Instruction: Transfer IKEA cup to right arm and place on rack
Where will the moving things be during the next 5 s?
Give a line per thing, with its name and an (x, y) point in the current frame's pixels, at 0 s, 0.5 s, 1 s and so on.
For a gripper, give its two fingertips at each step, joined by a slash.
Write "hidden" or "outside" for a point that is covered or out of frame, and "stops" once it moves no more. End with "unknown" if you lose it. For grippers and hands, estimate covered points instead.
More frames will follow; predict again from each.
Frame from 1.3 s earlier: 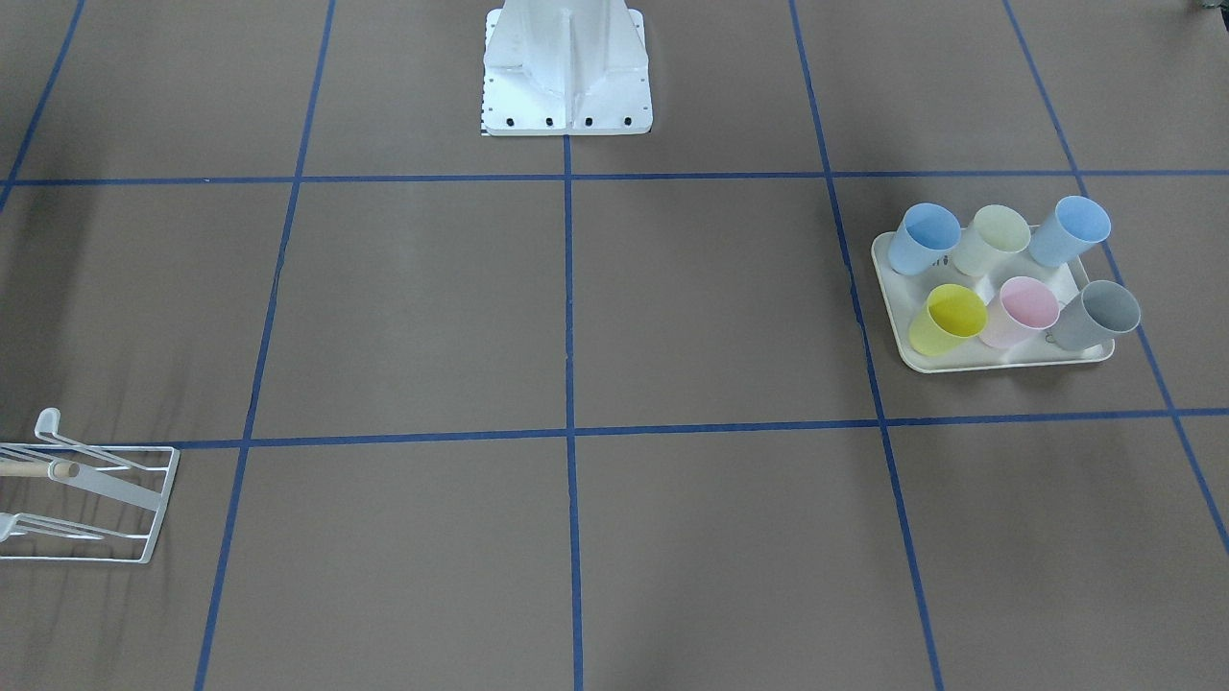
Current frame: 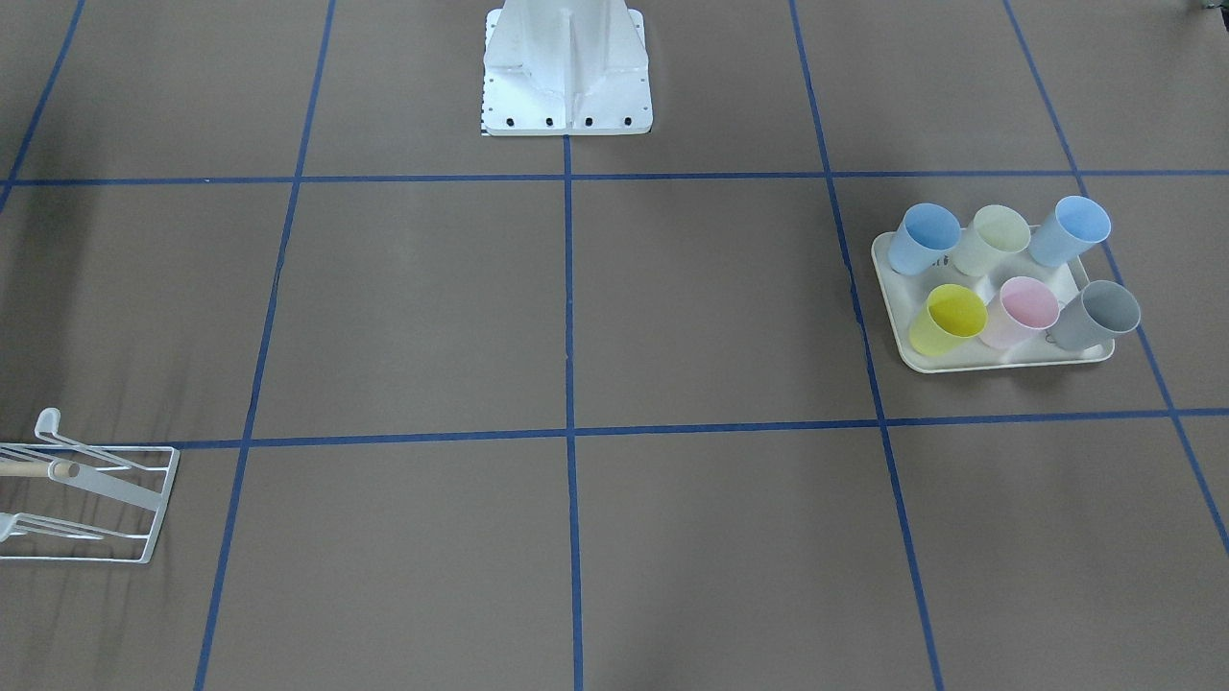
robot's left gripper: outside outside/(1185, 269) outside/(1170, 263) outside/(1201, 296) (1225, 335)/(1161, 325) (1173, 333)/(1115, 323) (1152, 332)/(1119, 326) (1140, 331)/(1126, 329) (1141, 327)/(1127, 325) (1136, 322)/(1121, 319) (1129, 316)/(1128, 316)

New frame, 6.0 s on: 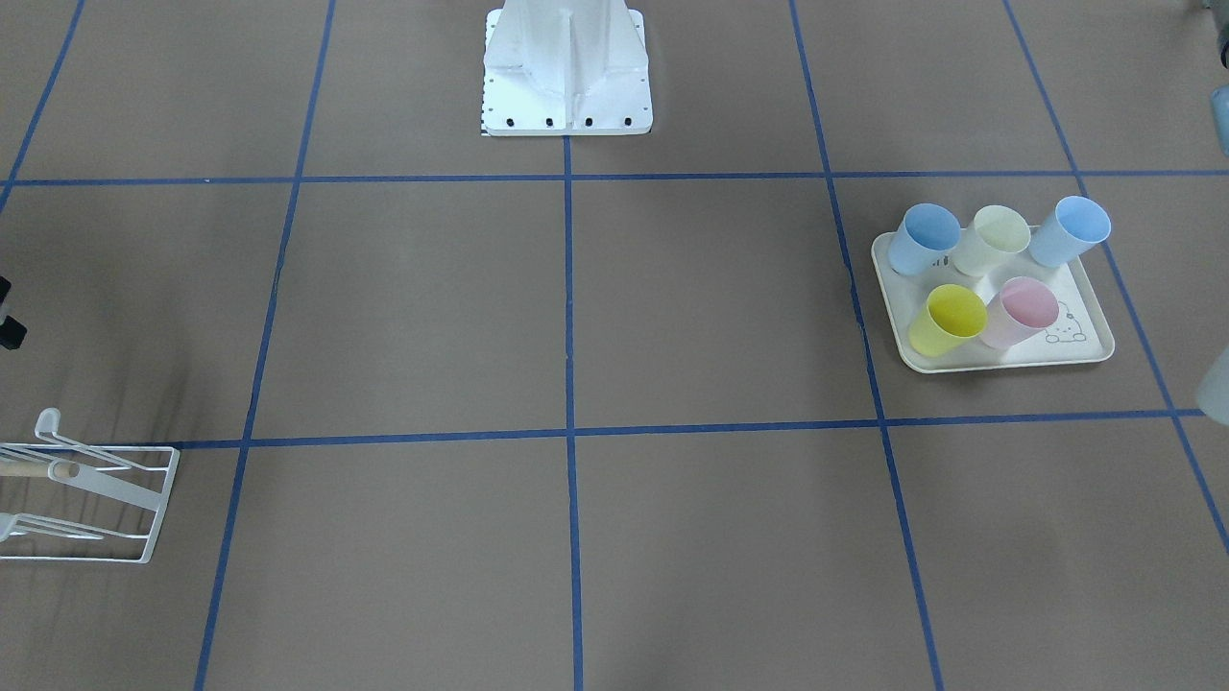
grey cup: (1225, 386) (1077, 390) (928, 393) (807, 379) (717, 344) (626, 309) (587, 288) (550, 269) (533, 258) (525, 251) (517, 245)
robot's left gripper: outside (1217, 396)/(1216, 396) (977, 396)/(977, 397) (761, 360)/(761, 361) (625, 301)/(626, 301) (633, 300)/(634, 300) (577, 269)/(578, 269) (555, 255)/(556, 255) (534, 241)/(535, 242) stops
robot's right gripper: (17, 337)/outside (195, 353)/(111, 364) (348, 345)/(286, 359) (429, 306)/(386, 328) (493, 259)/(465, 292) (513, 240)/(490, 277) (524, 237)/(501, 274) (531, 234)/(509, 270) (530, 230)/(511, 268) (521, 237)/(508, 275) (516, 238)/(505, 277)

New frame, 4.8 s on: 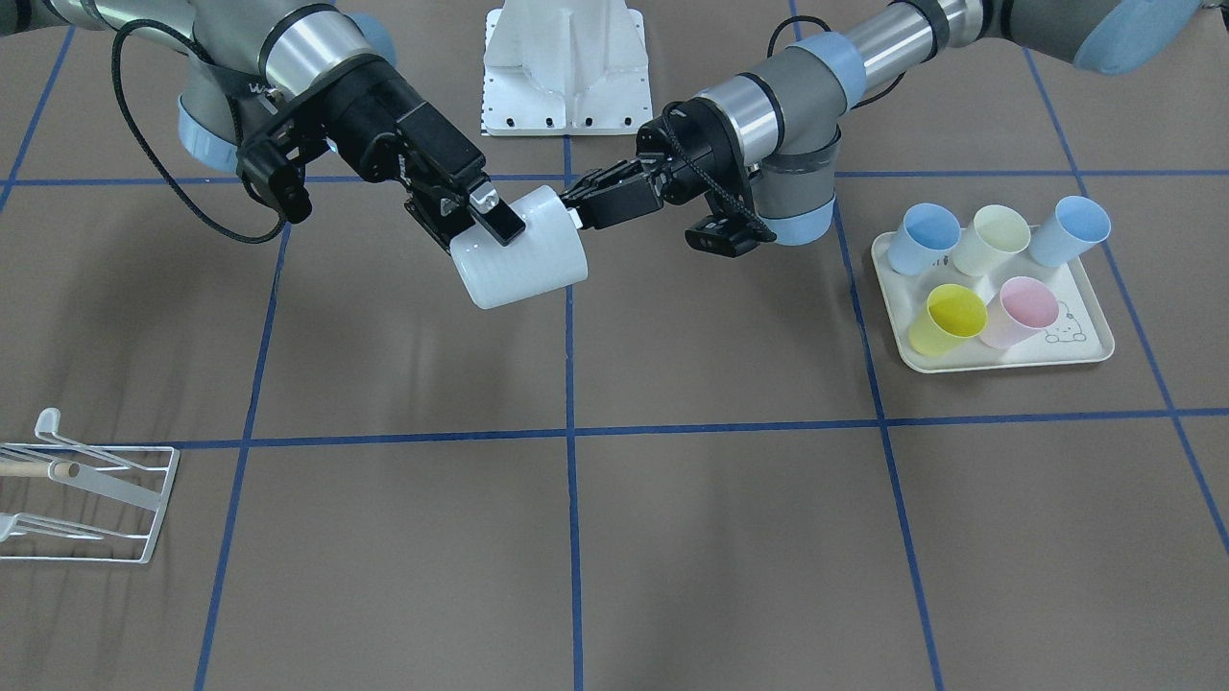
grey cup: (520, 248) (514, 242) (508, 239) (504, 241) (489, 247) (336, 294) (182, 340) (29, 386) hidden hidden hidden
robot's left gripper: (532, 239)/(532, 240) (526, 234)/(527, 235) (521, 229)/(521, 229) (523, 234)/(525, 235) (524, 237)/(545, 244) (532, 235)/(563, 244) (538, 257)/(557, 252) (545, 289)/(524, 261) (555, 288)/(509, 250) stops
robot's right gripper: (518, 238)/(506, 276) (515, 239)/(504, 278) (514, 241)/(504, 278) (512, 257)/(508, 282) (484, 269)/(486, 293) (366, 328)/(371, 352) (163, 395)/(144, 410) outside outside outside outside

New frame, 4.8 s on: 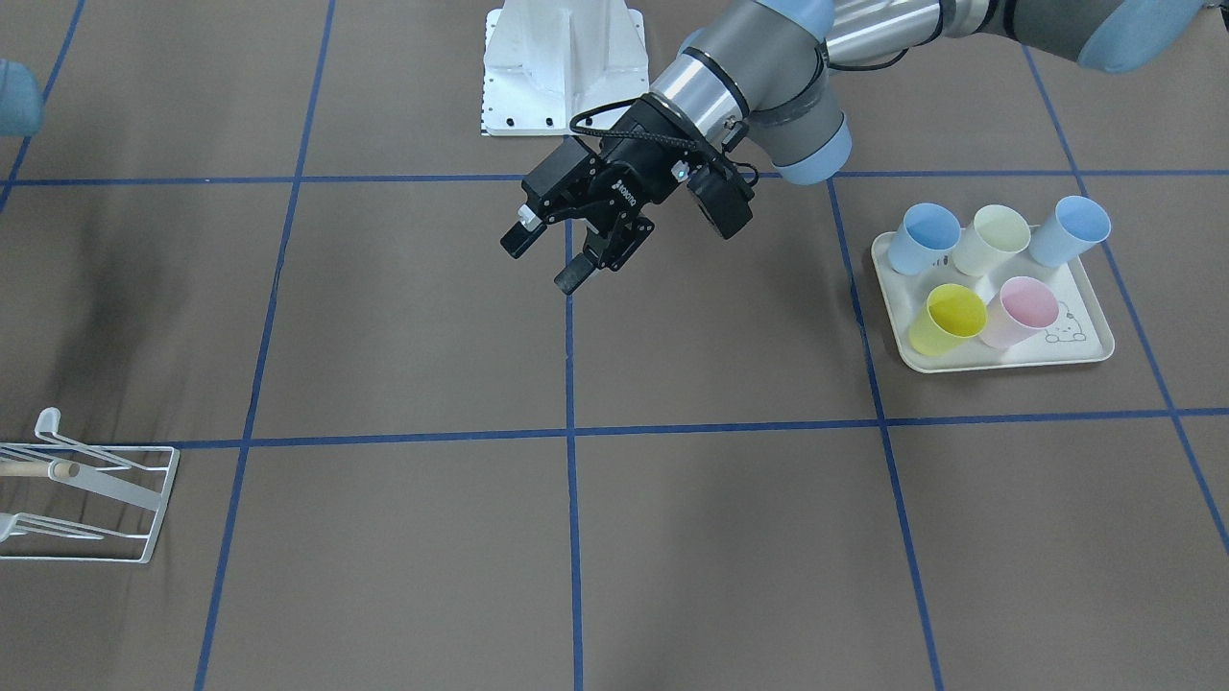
robot's left gripper: (560, 292)/(511, 256) (560, 293)/(511, 257) (560, 293)/(511, 258) (560, 293)/(512, 258) (562, 294)/(513, 259) (565, 296)/(517, 262) (567, 296)/(519, 263) (567, 295)/(519, 261) (576, 299)/(530, 267) (607, 278)/(559, 241) (740, 256)/(688, 218)

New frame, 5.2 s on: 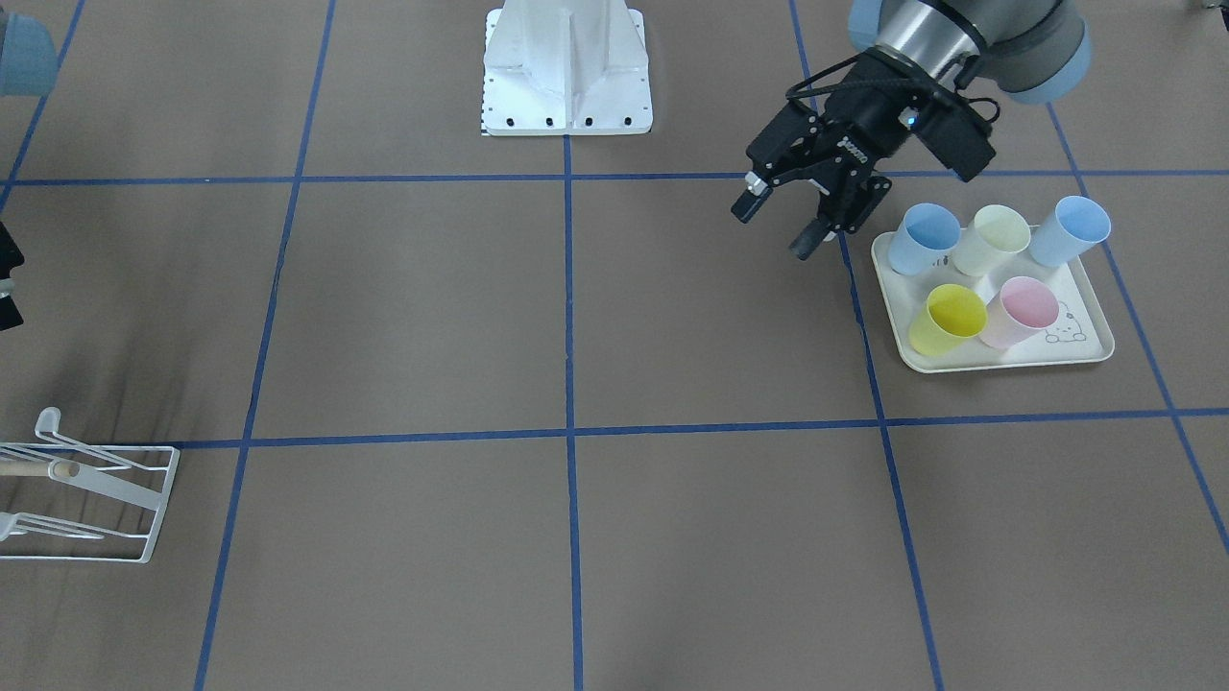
pink cup: (1020, 313) (1020, 313) (1020, 313) (1020, 313) (1020, 313) (1020, 313) (1020, 313) (1020, 313) (1023, 313) (1043, 314) (1106, 339)
robot's left gripper: (797, 260)/(743, 224) (955, 267)/(894, 238) (1072, 266)/(1000, 242) (1106, 291)/(1033, 268) (1112, 330)/(1041, 308) (1112, 332)/(1041, 312) (1094, 334)/(1025, 314) (1079, 334)/(1025, 319) (1057, 330)/(1040, 325) (1081, 324)/(1079, 323) (1178, 343)/(1176, 343)
robot's right gripper: (7, 330)/outside (113, 309)/(59, 336) (232, 286)/(195, 316) (311, 277)/(274, 310) (325, 277)/(287, 310) stops

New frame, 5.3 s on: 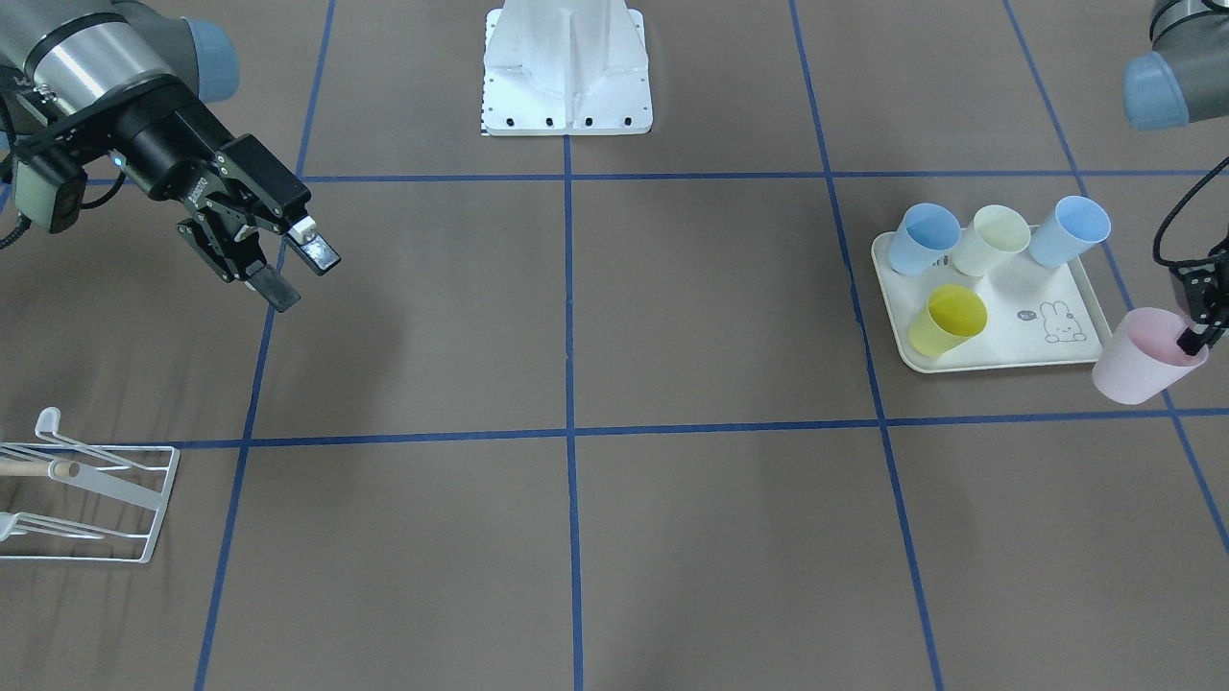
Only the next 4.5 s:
pink cup: (1146, 355) (1102, 346) (1019, 316) (922, 286) (769, 257) (617, 228) (560, 229) (520, 223) (483, 215) (465, 205)
robot's left gripper: (1195, 356)/(1193, 356) (1174, 351)/(1173, 351) (1081, 319)/(1081, 319) (935, 284)/(936, 283) (767, 240)/(768, 239) (630, 230)/(631, 229) (570, 235)/(570, 235) (534, 224)/(534, 224) (502, 219)/(503, 219) (485, 208)/(485, 208)
robot's right gripper: (332, 271)/(295, 306) (334, 257)/(297, 295) (333, 233)/(308, 277) (330, 206)/(320, 258) (361, 161)/(372, 220) (391, 137)/(409, 201) (420, 146)/(434, 206) (428, 159)/(439, 216) (429, 180)/(438, 233) (429, 181)/(438, 234)

